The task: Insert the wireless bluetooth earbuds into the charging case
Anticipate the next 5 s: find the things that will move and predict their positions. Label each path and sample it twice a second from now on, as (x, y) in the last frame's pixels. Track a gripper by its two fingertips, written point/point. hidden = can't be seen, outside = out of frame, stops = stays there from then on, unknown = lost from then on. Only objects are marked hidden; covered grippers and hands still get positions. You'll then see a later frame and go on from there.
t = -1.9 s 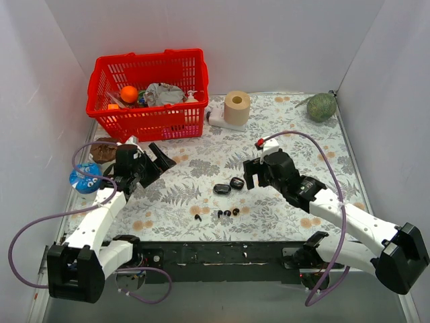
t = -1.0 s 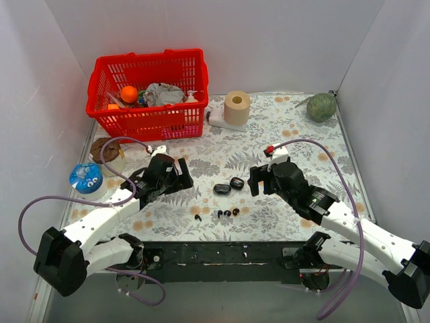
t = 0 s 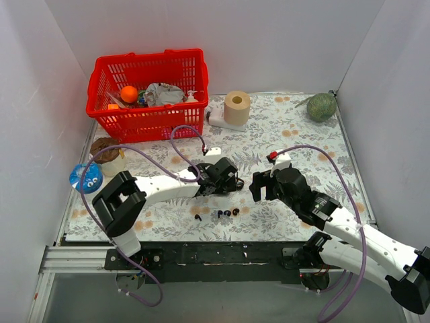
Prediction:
black oval charging case: (222, 189) hidden hidden hidden hidden hidden (209, 188) (214, 184) (214, 181) stops
robot's left gripper: (206, 187)/(230, 185) (207, 188)/(231, 187) (208, 188)/(232, 188) (209, 188)/(232, 190) (211, 187)/(230, 190) (206, 190)/(223, 192) (206, 182)/(220, 190) (213, 175)/(225, 192) (213, 172)/(224, 190) stops
robot's right gripper: (251, 186)/(271, 179) (252, 187)/(273, 180) (252, 187)/(272, 180) (252, 187)/(273, 181) (253, 189)/(274, 183) (252, 190)/(273, 184) (235, 172)/(255, 163) (225, 179)/(242, 168) (215, 183)/(231, 172) (214, 183)/(230, 173) (216, 179)/(233, 170)

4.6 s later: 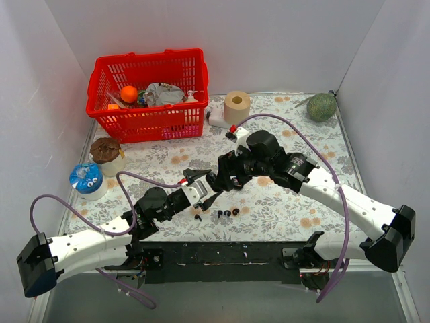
black oval charging case: (213, 180) (213, 180) (213, 180) (213, 179) (217, 174) (233, 171) (233, 172) (230, 175) (230, 175) (230, 176) (229, 179)
robot's left gripper: (212, 172)/(223, 190) (210, 171)/(221, 189) (209, 171)/(221, 189) (209, 171)/(221, 189) (201, 165)/(220, 186) (206, 165)/(224, 187) (230, 169)/(236, 194) (233, 176)/(235, 188) (233, 174)/(235, 186) (232, 177)/(235, 188) (232, 181)/(234, 188)
robot's right gripper: (214, 183)/(230, 173) (217, 179)/(233, 170) (217, 178)/(229, 170) (216, 175)/(221, 172) (221, 170)/(221, 170) (239, 163)/(239, 163) (235, 164)/(235, 164) (233, 168)/(233, 168) (232, 169)/(232, 169) (232, 169)/(232, 169) (230, 175)/(232, 170)

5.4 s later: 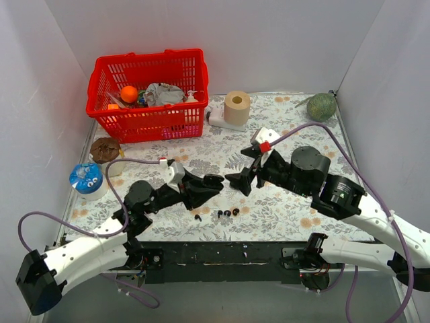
black oval charging case: (213, 180) (195, 185) (189, 188) (190, 189) stops
robot's left gripper: (217, 184)/(219, 190) (195, 189)/(197, 195) (195, 191)/(197, 197) stops
robot's right gripper: (226, 174)/(241, 151) (238, 205)/(243, 201) (238, 211)/(238, 211) (240, 214)/(240, 214) (240, 211)/(240, 211) (240, 205)/(240, 205) (234, 206)/(244, 197) (231, 213)/(237, 208) (232, 215)/(236, 210) (232, 213)/(237, 208) (236, 209)/(240, 206)

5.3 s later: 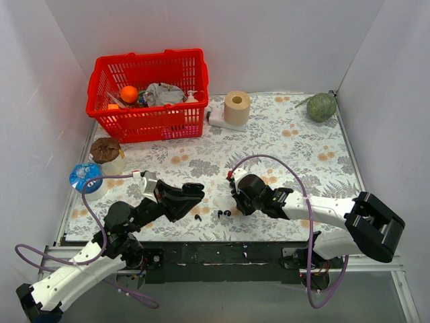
black oval charging case: (193, 189) (192, 187) (198, 190) (214, 201) (215, 201) (215, 200) (215, 197) (206, 196) (198, 196) stops
black round earbud: hidden hidden (228, 190) (224, 211) (223, 208) (220, 204) hidden hidden hidden hidden hidden
robot's left gripper: (198, 192)/(200, 197) (198, 192)/(200, 197) (204, 193)/(206, 199) (218, 203)/(218, 211) (220, 204)/(219, 212) (220, 204)/(220, 212) (220, 202)/(220, 210) (216, 199)/(216, 206) (201, 198)/(203, 205) (203, 200)/(204, 207) (203, 201)/(204, 209)
robot's right gripper: (238, 207)/(240, 205) (242, 202)/(242, 202) (234, 187)/(234, 187) (227, 210)/(227, 210) (227, 206)/(227, 206) (223, 203)/(223, 203) (221, 205)/(222, 199) (236, 194)/(240, 183) (240, 213)/(242, 211) (231, 206)/(238, 201) (227, 212)/(232, 206)

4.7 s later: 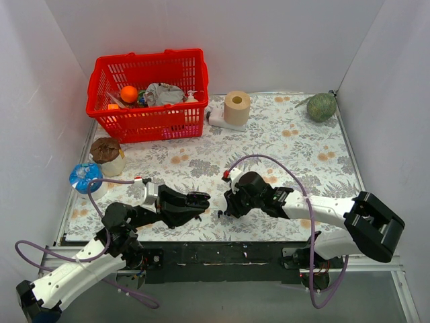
black oval charging case: (198, 199) (198, 199) (198, 200) (198, 200) (198, 200) (198, 200) (198, 200) (200, 197) (213, 185) (228, 179) (233, 181)
black round earbud: (227, 213) (227, 213) (227, 213) (227, 213) (226, 214) (226, 214) (226, 215) (231, 209) (239, 184) (239, 173) (236, 176)
robot's left gripper: (203, 201)/(204, 208) (203, 202)/(204, 209) (203, 203)/(204, 209) (203, 203)/(204, 210) (203, 203)/(204, 210) (203, 203)/(204, 210) (203, 203)/(204, 210) (202, 202)/(203, 209) (212, 185)/(215, 191) (233, 182)/(234, 189) (238, 185)/(238, 192)
robot's right gripper: (227, 210)/(233, 205) (226, 210)/(231, 205) (228, 210)/(233, 205) (227, 210)/(230, 207) (226, 212)/(229, 209) (225, 212)/(227, 210) (226, 211)/(226, 211) (232, 205)/(232, 205) (247, 163)/(247, 163) (241, 170)/(241, 170) (236, 174)/(236, 174)

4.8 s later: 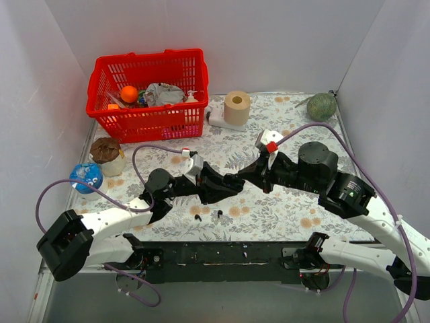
black oval charging case: (232, 180) (234, 181) (234, 181) (234, 180) (232, 181) (230, 181) (228, 183) (219, 173) (208, 167) (203, 172) (202, 172)
robot's left gripper: (237, 185)/(237, 192) (240, 186)/(240, 192) (240, 186)/(240, 192) (240, 185)/(240, 191) (238, 183)/(238, 190) (233, 185)/(233, 192) (232, 185)/(232, 192) (228, 172)/(230, 177) (207, 179)/(212, 178) (203, 172)/(210, 170) (180, 167)/(199, 161)
robot's right gripper: (238, 173)/(238, 173) (233, 176)/(233, 176) (231, 177)/(231, 177) (231, 180)/(233, 175) (240, 166)/(246, 157) (234, 166)/(239, 160) (229, 174)/(233, 168) (250, 166)/(258, 160) (248, 193)/(256, 189) stops

